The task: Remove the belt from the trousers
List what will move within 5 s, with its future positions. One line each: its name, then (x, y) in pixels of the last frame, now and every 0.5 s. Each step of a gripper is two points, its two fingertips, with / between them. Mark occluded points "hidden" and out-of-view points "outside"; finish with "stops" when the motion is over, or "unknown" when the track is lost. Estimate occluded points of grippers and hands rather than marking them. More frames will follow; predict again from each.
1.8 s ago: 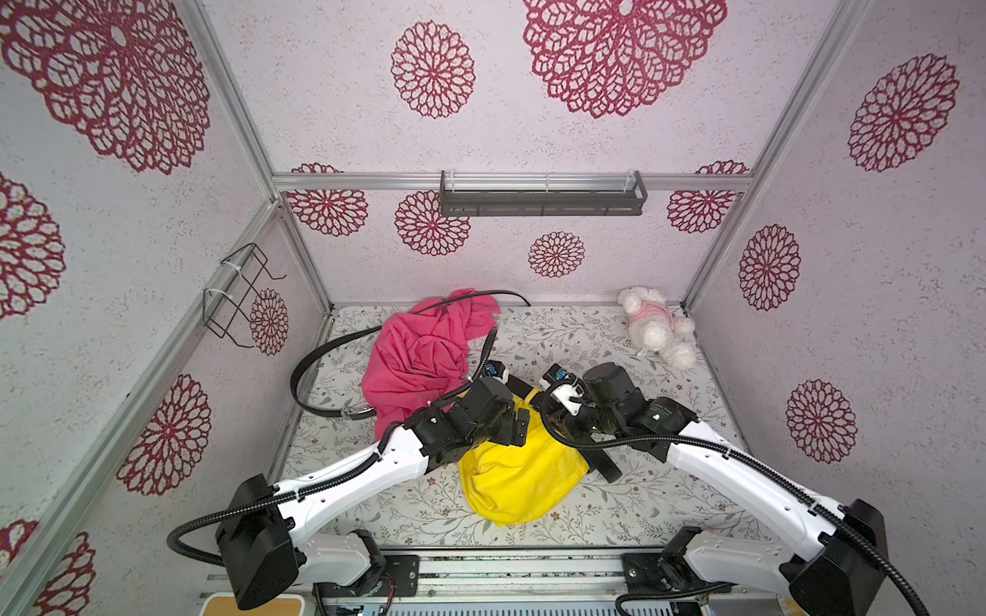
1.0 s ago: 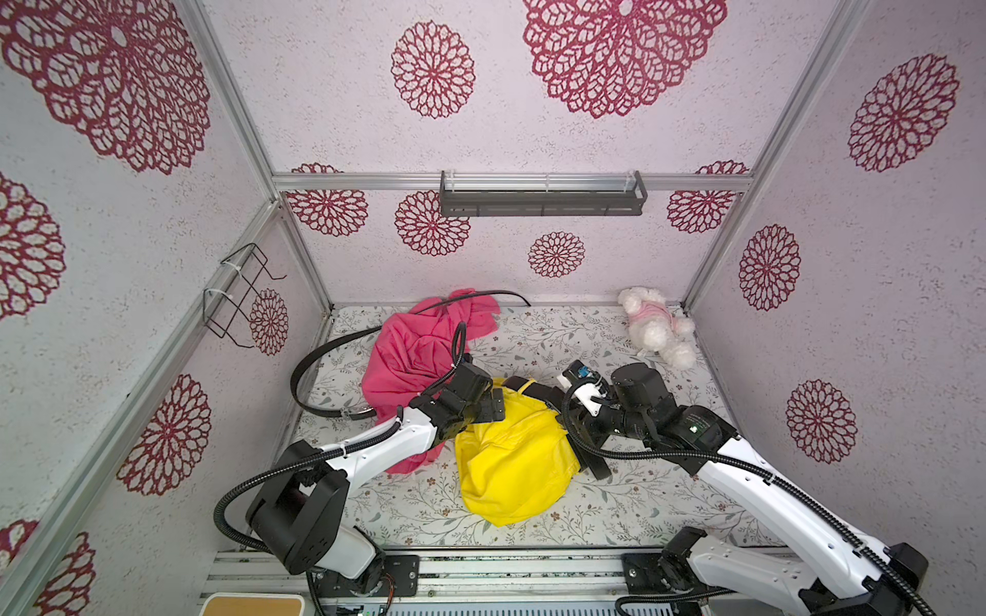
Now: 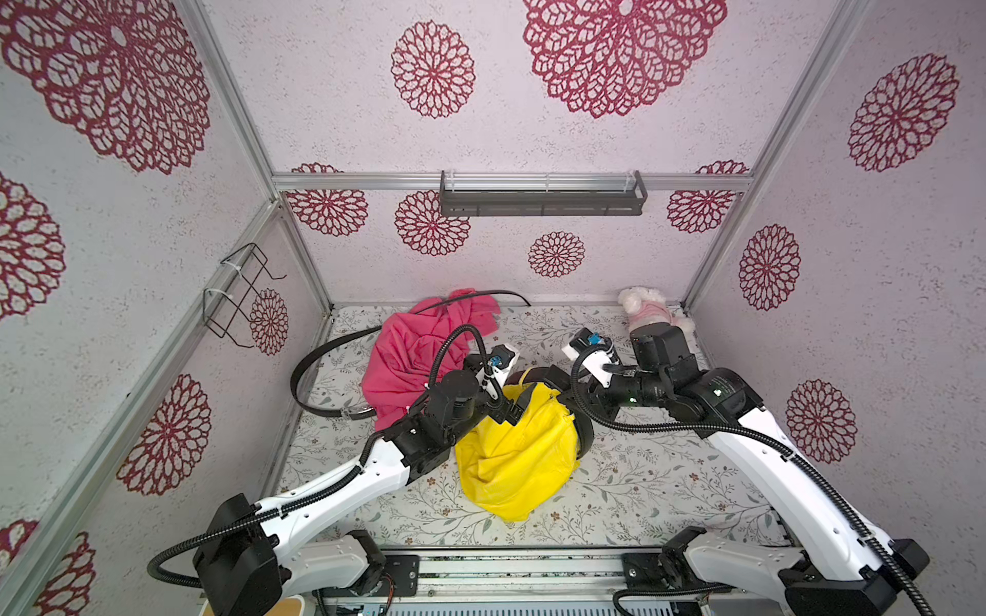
robot's left gripper: (497, 357)/(534, 385) (521, 360)/(542, 380) (509, 390)/(511, 391) (498, 383)/(500, 384) (498, 382)/(500, 383) (498, 382)/(500, 383) (495, 384)/(497, 385) (482, 382)/(485, 383) (462, 378)/(485, 382) (474, 351)/(515, 373) (495, 359)/(531, 387)
robot's right gripper: (559, 398)/(567, 384) (559, 400)/(567, 386) (548, 399)/(555, 387) (532, 403)/(553, 373) (519, 402)/(538, 366) (511, 394)/(523, 370) (513, 393)/(520, 377) (526, 389)/(533, 374) (533, 385)/(541, 370) (544, 387)/(553, 372) (544, 387)/(553, 372)

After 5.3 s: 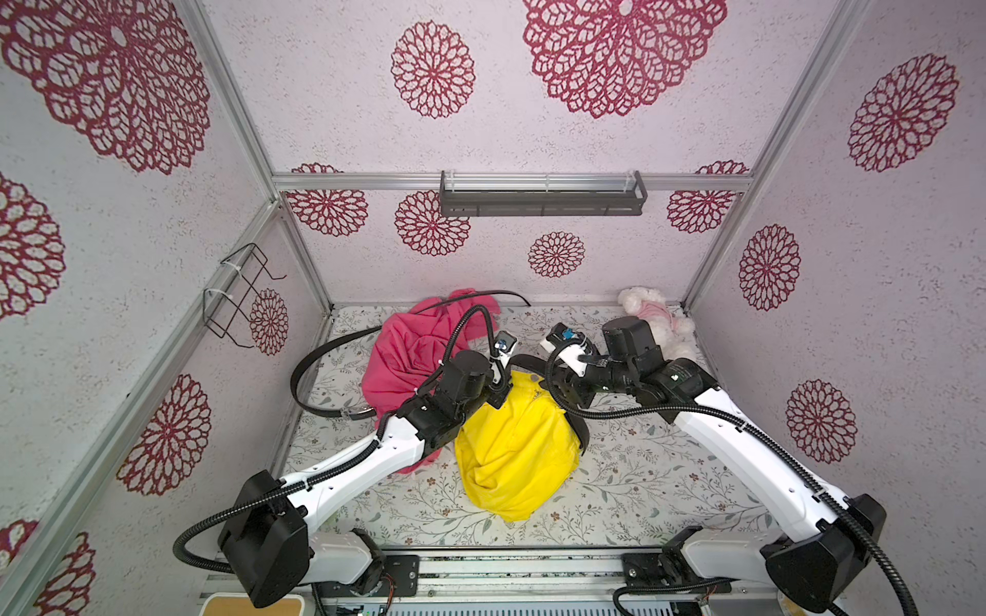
yellow trousers: (516, 445) (514, 444) (514, 444) (514, 442) (513, 438) (512, 434) (514, 434) (520, 436) (529, 435) (547, 429) (556, 426)
wide black belt: (550, 388) (534, 382) (526, 377) (527, 372) (513, 364) (499, 356) (491, 348) (527, 352) (553, 354) (556, 350) (558, 348)
robot's left gripper: (501, 358)/(508, 363) (469, 362)/(471, 363) (451, 362)/(471, 363) (456, 343)/(497, 366) (498, 326)/(522, 352) (464, 336)/(466, 337) (400, 339)/(402, 339) (437, 342)/(478, 348) (536, 383)/(563, 394) (554, 422)/(574, 432) (526, 382)/(564, 396)
robot's right gripper: (542, 384)/(551, 369) (534, 379)/(542, 363) (533, 378)/(541, 363) (541, 378)/(550, 363) (541, 379)/(550, 365) (543, 372)/(552, 358) (554, 368)/(564, 354) (563, 344)/(576, 333) (562, 338)/(576, 328) (567, 307)/(582, 298) (566, 318)/(581, 310)

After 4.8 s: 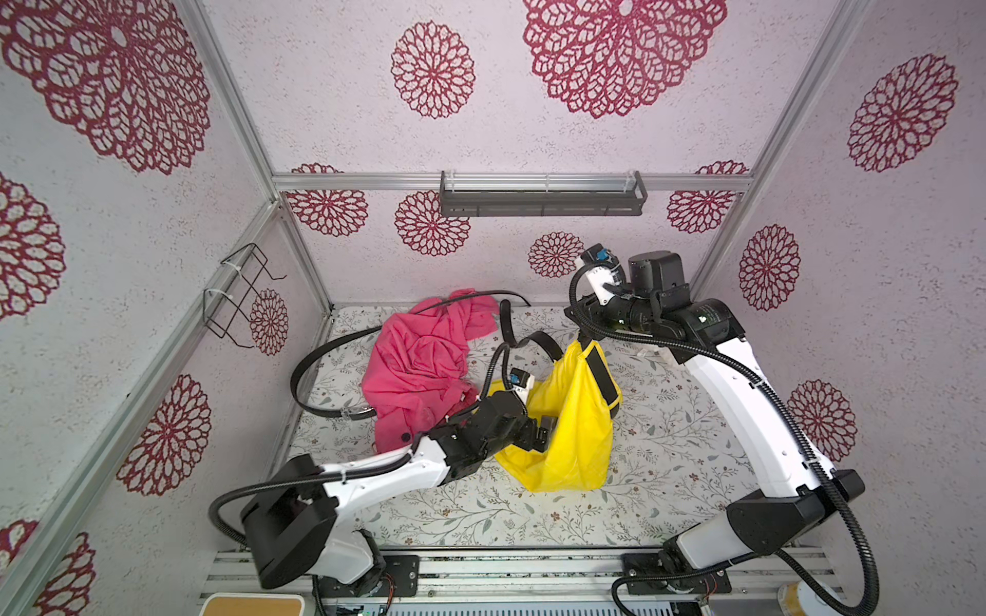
yellow trousers: (558, 425) (554, 427) (554, 427) (549, 434) (553, 439) (556, 440) (556, 441) (555, 442) (554, 444) (548, 444) (544, 442)
wide black belt: (558, 348) (559, 348) (566, 347) (564, 343) (573, 356) (568, 359) (555, 363) (541, 381) (529, 396) (525, 398) (514, 399)
robot's left gripper: (519, 406)/(556, 420) (562, 391)/(587, 402) (602, 406)/(603, 406) (591, 435)/(593, 436) (545, 432)/(579, 460) (561, 376)/(598, 396) (578, 363)/(592, 369) (542, 400)/(544, 401) (508, 420)/(510, 420) (493, 417)/(495, 418) (476, 409)/(478, 409)
robot's right gripper: (567, 311)/(583, 302) (567, 317)/(582, 308) (567, 307)/(582, 299) (568, 275)/(584, 270) (567, 289)/(581, 285) (557, 298)/(571, 294) (539, 305)/(552, 301) (553, 317)/(587, 308) (572, 404)/(607, 398) (574, 432)/(598, 428) (569, 419)/(581, 417)

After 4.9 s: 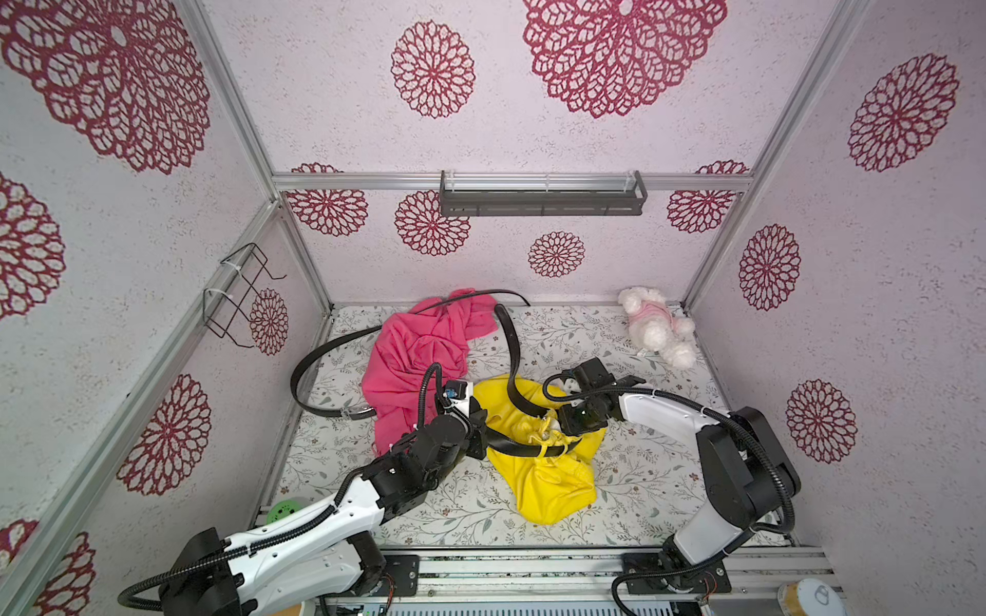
yellow trousers: (544, 444) (543, 438) (533, 438) (525, 440) (523, 440) (551, 428) (587, 415) (600, 413) stops
wide black belt: (522, 399) (483, 402) (446, 425) (431, 442) (431, 444) (450, 423) (473, 399) (481, 405) (484, 429) stops
robot's left gripper: (483, 412)/(485, 413) (433, 364)/(436, 365) (393, 348)/(396, 348) (408, 383)/(410, 383) (404, 384)/(407, 384) (390, 380)/(392, 380) (372, 361)/(374, 360) (382, 380)/(384, 379) (416, 376)/(458, 377) (530, 400)/(560, 427) (542, 426)/(546, 430)
robot's right gripper: (560, 428)/(572, 426) (615, 364)/(631, 365) (652, 380)/(675, 386) (520, 423)/(544, 407) (481, 441)/(499, 419) (541, 398)/(560, 385) (634, 396)/(657, 394) (642, 408)/(665, 408) (637, 408)/(660, 408) stops

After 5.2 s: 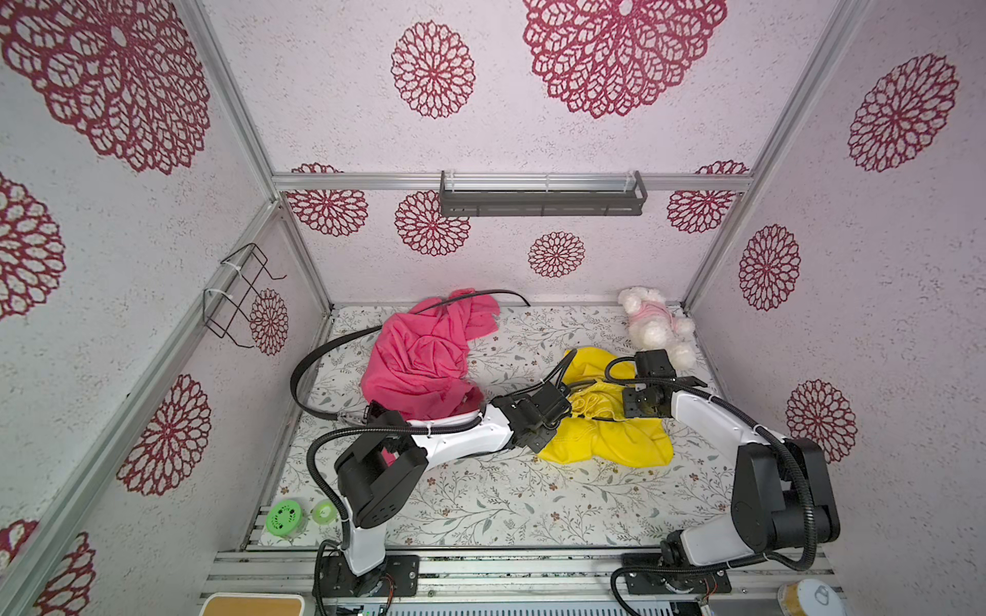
yellow trousers: (602, 413) (599, 413) (595, 413) (591, 413) (588, 413) (582, 415) (586, 413) (602, 405) (608, 407) stops
wide black belt: (482, 431) (461, 404) (443, 378) (425, 369) (414, 368) (405, 368) (405, 361) (402, 334) (411, 293) (419, 251) (550, 297)
robot's left gripper: (533, 423)/(535, 424) (463, 394)/(465, 395) (397, 365)/(399, 365) (355, 343)/(358, 343) (356, 341)/(358, 341) (358, 331)/(361, 331) (360, 330)/(362, 330) (335, 302)/(338, 302) (268, 260)/(271, 260) (360, 163)/(364, 164) (497, 236)/(500, 237)
robot's right gripper: (629, 406)/(652, 406) (635, 403)/(658, 403) (636, 401)/(660, 403) (634, 401)/(657, 403) (625, 394)/(656, 395) (583, 410)/(617, 399) (564, 424)/(592, 415) (610, 407)/(640, 409) (632, 411)/(661, 415) (628, 412)/(657, 416) (618, 416)/(647, 420)

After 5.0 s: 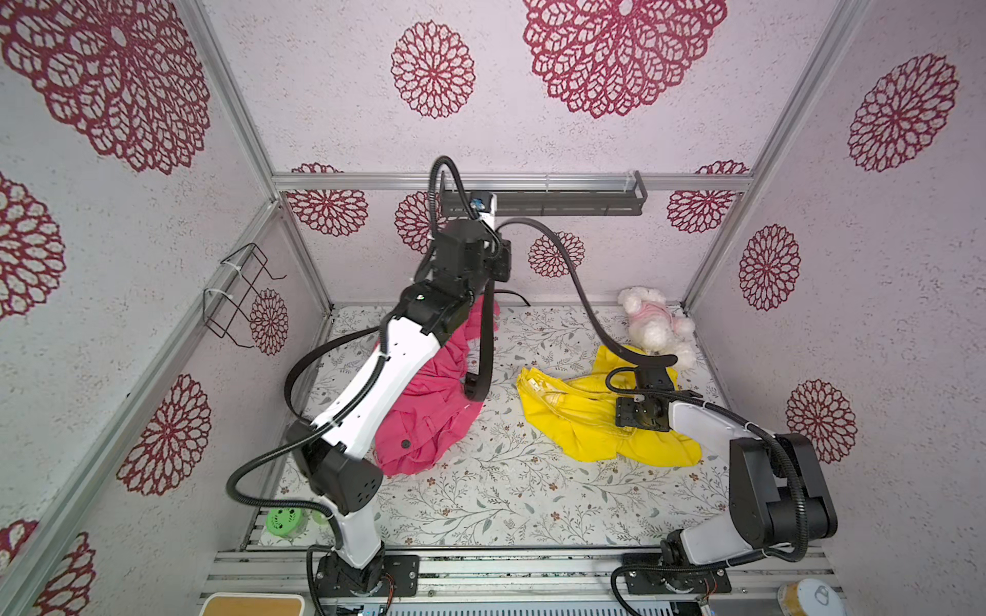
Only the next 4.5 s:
yellow trousers: (609, 411) (603, 413) (602, 414) (601, 414) (593, 396) (582, 373) stops
wide black belt: (550, 297) (557, 352) (562, 370) (567, 373) (559, 367) (550, 350) stops
robot's left gripper: (497, 236)/(500, 237) (539, 326)/(540, 326) (534, 342)/(540, 342) (516, 336)/(551, 337) (464, 359)/(504, 360) (389, 383)/(432, 373) (330, 413)/(374, 397) (326, 408)/(367, 393) (339, 397)/(378, 387) (342, 391)/(381, 382)
robot's right gripper: (618, 416)/(647, 420) (612, 420)/(644, 426) (624, 410)/(661, 418) (611, 424)/(645, 432) (583, 419)/(615, 424) (571, 392)/(606, 395) (610, 393)/(649, 395) (621, 396)/(660, 395) (626, 388)/(664, 389) (631, 390)/(670, 393)

